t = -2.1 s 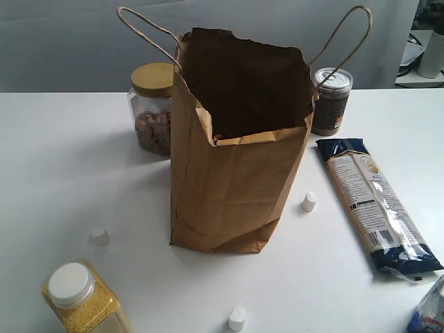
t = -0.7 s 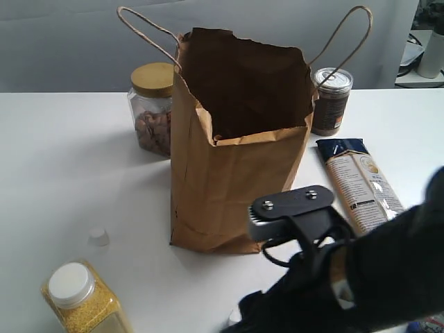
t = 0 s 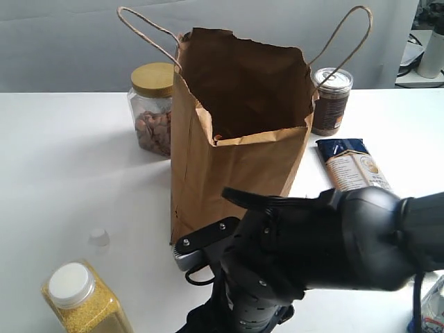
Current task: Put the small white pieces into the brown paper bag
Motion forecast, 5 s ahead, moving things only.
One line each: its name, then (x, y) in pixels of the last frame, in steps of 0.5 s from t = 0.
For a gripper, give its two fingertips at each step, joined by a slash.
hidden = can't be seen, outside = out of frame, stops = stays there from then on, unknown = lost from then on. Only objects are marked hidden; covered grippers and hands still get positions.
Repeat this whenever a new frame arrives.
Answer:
small white cylindrical piece: hidden hidden hidden (221, 148) (272, 64) hidden hidden hidden hidden hidden hidden
brown paper bag: (238, 140) (238, 140) (238, 140) (238, 140) (238, 140) (238, 140) (238, 140) (238, 140) (238, 140) (235, 139) (229, 136)
robot's right gripper: outside/(256, 321) (233, 332)/(239, 328) (180, 283)/(186, 278) (238, 126)/(244, 124) (261, 83)/(266, 82) (219, 93)/(274, 78) (223, 85)/(277, 70) (341, 182)/(341, 182) (347, 217)/(369, 217) (306, 201)/(335, 201) (309, 200)/(321, 199)

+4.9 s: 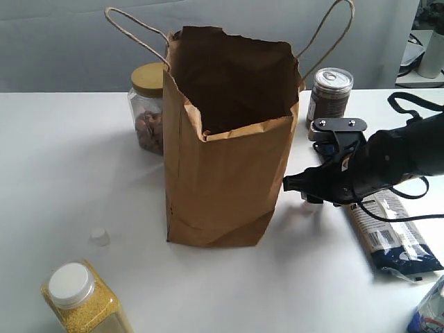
robot's right gripper: (303, 195)/(327, 195) (319, 201)/(322, 201) (348, 196)/(352, 196) (378, 89)/(382, 89) (273, 53)/(277, 53) (222, 75)/(272, 67) (230, 37)/(245, 33) (136, 36)/(136, 36) (55, 127)/(55, 127) (62, 200)/(63, 200) (79, 211)/(118, 197)

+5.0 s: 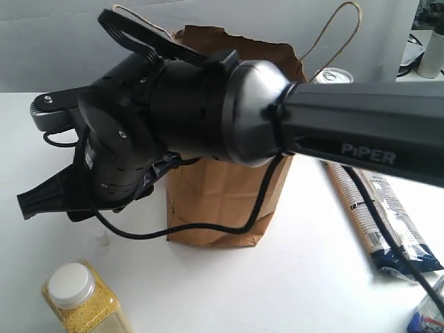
brown paper bag: (232, 135) (234, 135) (245, 130) stops
robot's right gripper: (79, 211)/(118, 197) (99, 225)/(134, 210) (108, 240)/(145, 222) (99, 247)/(142, 226) (68, 214)/(116, 193) (64, 213)/(113, 192) (70, 240)/(116, 219) (78, 245)/(121, 224) (77, 246)/(120, 225) (99, 235)/(99, 235) (105, 206)/(105, 206)

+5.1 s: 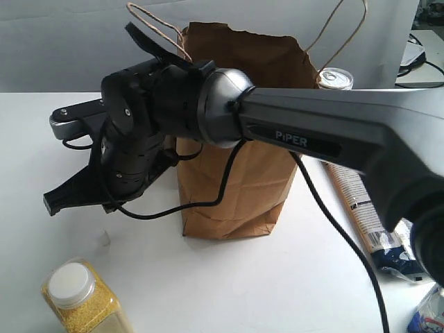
small white cylindrical piece: (100, 237) (100, 237) (100, 237) (100, 237) (100, 237) hidden hidden hidden hidden (239, 85) hidden
robot's right gripper: (107, 209)/(107, 209) (76, 226)/(118, 213) (72, 236)/(112, 223) (76, 249)/(113, 235) (80, 247)/(115, 233) (98, 242)/(103, 240) (46, 191)/(51, 188) (9, 96)/(16, 92) (245, 31)/(249, 30) (229, 80)/(272, 65) (261, 22)/(268, 20)

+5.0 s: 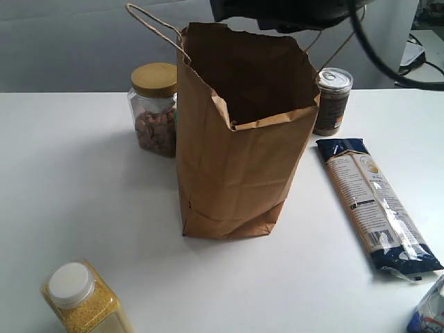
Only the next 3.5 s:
robot's right gripper: (266, 21)/(269, 20) (399, 96)/(399, 96) outside outside outside outside outside outside

